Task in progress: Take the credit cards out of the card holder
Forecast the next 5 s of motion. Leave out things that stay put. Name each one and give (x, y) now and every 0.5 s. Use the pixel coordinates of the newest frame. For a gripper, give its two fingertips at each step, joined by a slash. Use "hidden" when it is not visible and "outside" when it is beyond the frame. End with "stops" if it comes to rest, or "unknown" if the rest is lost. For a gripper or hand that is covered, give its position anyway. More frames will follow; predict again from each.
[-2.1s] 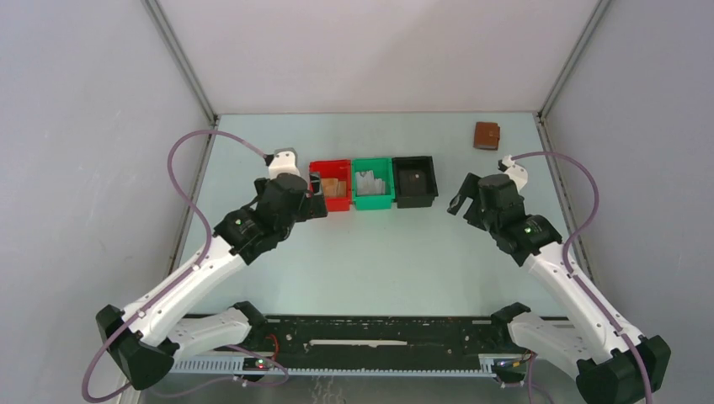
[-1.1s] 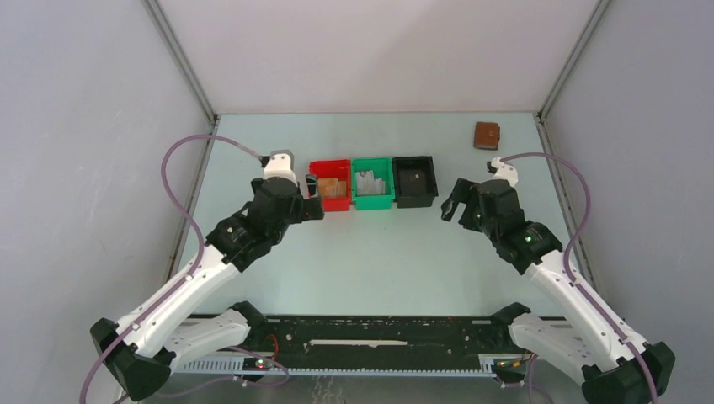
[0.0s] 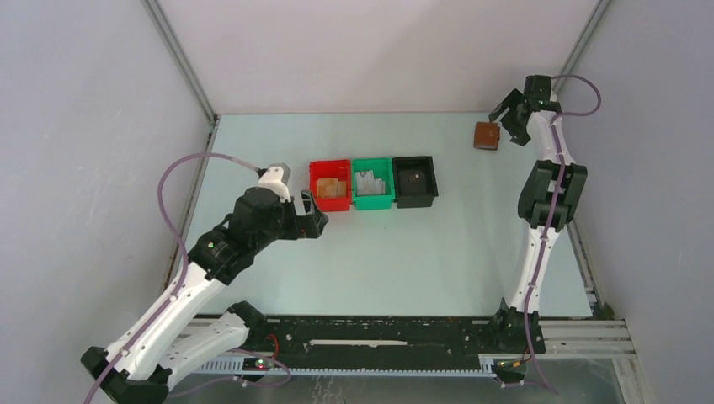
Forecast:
brown leather card holder: (486, 135) (486, 135) (484, 133) (484, 132) (483, 132) (483, 132) (482, 131) (479, 139) (476, 173) (461, 218) (431, 248)
robot's left gripper: (296, 217)/(326, 217) (289, 221)/(320, 219) (286, 223)/(317, 219) (286, 225)/(317, 221) (290, 225)/(321, 222) (289, 225)/(320, 222) (286, 227)/(318, 224) (283, 228)/(315, 224) (290, 226)/(321, 224) (310, 226)/(340, 226) (322, 229)/(352, 231)
robot's right gripper: (495, 122)/(513, 139) (487, 135)/(504, 152) (494, 143)/(495, 144) (494, 155)/(494, 155) (502, 124)/(511, 134) (488, 132)/(499, 146) (484, 132)/(491, 144) (485, 137)/(485, 137) (488, 180)/(488, 180) (454, 241)/(454, 241) (426, 268)/(427, 269)

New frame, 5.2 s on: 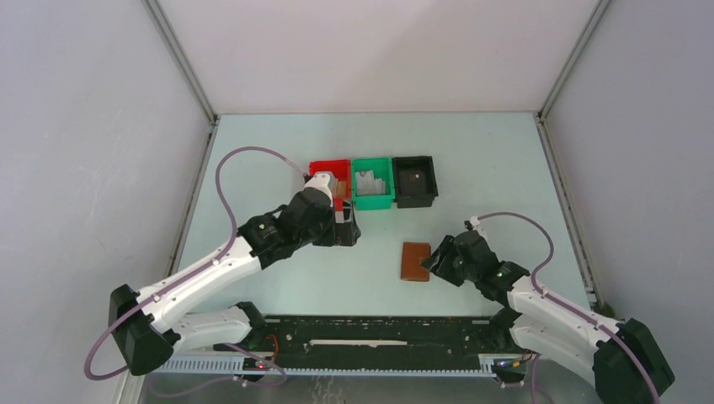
brown leather card holder: (416, 261) (419, 259) (424, 254) (421, 258) (404, 261) (399, 261) stops
robot's left gripper: (328, 231)/(358, 232) (329, 233)/(360, 234) (326, 235)/(357, 237) (308, 231)/(339, 230) (305, 230)/(336, 228) (318, 231)/(348, 231) (384, 251)/(402, 257) (392, 258)/(406, 263) (390, 258)/(399, 261) (394, 257)/(394, 257) (389, 257)/(389, 257)
robot's right gripper: (423, 264)/(436, 271) (419, 264)/(430, 270) (433, 260)/(433, 260) (444, 258)/(444, 258) (388, 258)/(405, 256) (414, 248)/(423, 251) (436, 248)/(448, 256) (437, 255)/(448, 263) (436, 255)/(446, 263) (427, 260)/(439, 271) (414, 263)/(426, 272)

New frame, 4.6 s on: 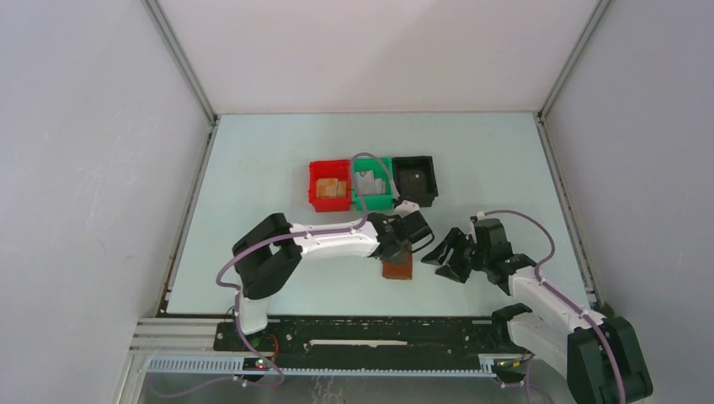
brown leather card holder: (397, 261) (395, 259) (397, 259) (402, 261) (406, 259) (414, 266) stops
robot's left gripper: (393, 257)/(393, 257) (389, 256)/(389, 256) (391, 256)/(391, 256) (398, 258)/(398, 258) (397, 257)/(397, 257) (390, 252)/(390, 252) (389, 258)/(392, 259) (377, 254)/(385, 256) (372, 252)/(389, 255) (375, 258)/(396, 262) (379, 264)/(400, 267)
robot's right gripper: (423, 260)/(435, 271) (412, 263)/(424, 273) (412, 250)/(424, 261) (415, 252)/(427, 266) (413, 259)/(413, 259) (422, 262)/(433, 270) (431, 262)/(431, 262) (411, 262)/(411, 262) (393, 260)/(393, 260) (395, 252)/(395, 252) (438, 250)/(440, 251)

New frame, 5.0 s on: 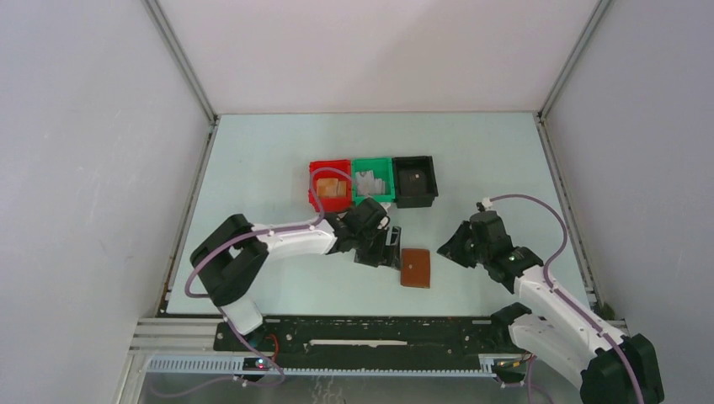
brown leather card holder: (416, 268) (416, 268) (416, 268) (416, 268) (412, 267) (404, 265) (404, 266) (391, 266) stops
robot's left gripper: (379, 265)/(401, 267) (392, 254)/(409, 258) (385, 258)/(399, 262) (400, 262)/(400, 262) (406, 249)/(406, 249) (403, 252)/(403, 252) (369, 248)/(369, 248) (350, 266)/(350, 266) stops
robot's right gripper: (440, 251)/(442, 252) (440, 251)/(443, 253) (440, 252)/(443, 253) (440, 251)/(442, 253) (427, 257)/(436, 260) (424, 257)/(433, 260) (419, 260)/(424, 262) (414, 263)/(420, 266) (412, 255)/(418, 259) (408, 266)/(414, 269) (407, 258)/(415, 261)

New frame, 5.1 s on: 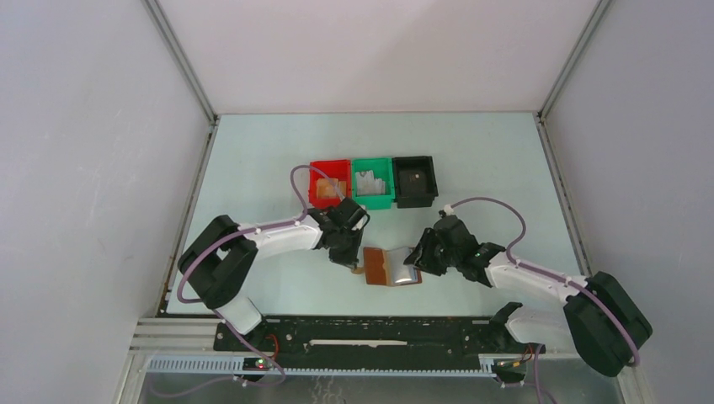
robot's left gripper: (355, 266)/(355, 266) (355, 266)/(355, 266) (353, 266)/(353, 266) (345, 257)/(351, 259) (339, 234)/(356, 237) (364, 249)/(373, 248) (366, 258)/(370, 257) (368, 261)/(370, 260) (368, 261)/(370, 260) (368, 261)/(370, 260) (352, 255)/(356, 254)
robot's right gripper: (406, 262)/(414, 266) (402, 264)/(412, 268) (387, 262)/(396, 267) (381, 260)/(389, 264) (378, 266)/(382, 268) (369, 269)/(373, 271) (371, 268)/(377, 270) (391, 253)/(399, 256) (396, 265)/(404, 268) (382, 262)/(389, 265) (374, 259)/(379, 262)

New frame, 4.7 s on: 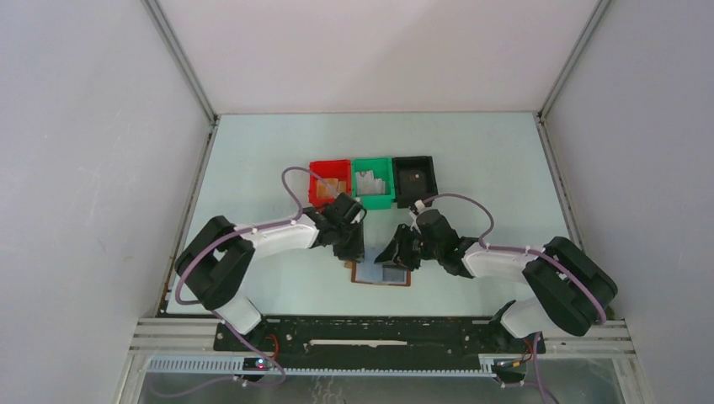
robot's left gripper: (361, 260)/(365, 259) (355, 248)/(360, 247) (361, 248)/(366, 247) (356, 251)/(359, 250) (353, 257)/(356, 257) (358, 245)/(363, 244) (362, 259)/(366, 259) stops
robot's right gripper: (376, 261)/(382, 264) (375, 259)/(380, 262) (365, 262)/(370, 264) (367, 257)/(372, 259) (370, 261)/(370, 261) (379, 248)/(379, 248) (400, 262)/(404, 264) (395, 261)/(399, 263) (393, 264)/(397, 266) (384, 263)/(387, 265) (374, 257)/(376, 259)

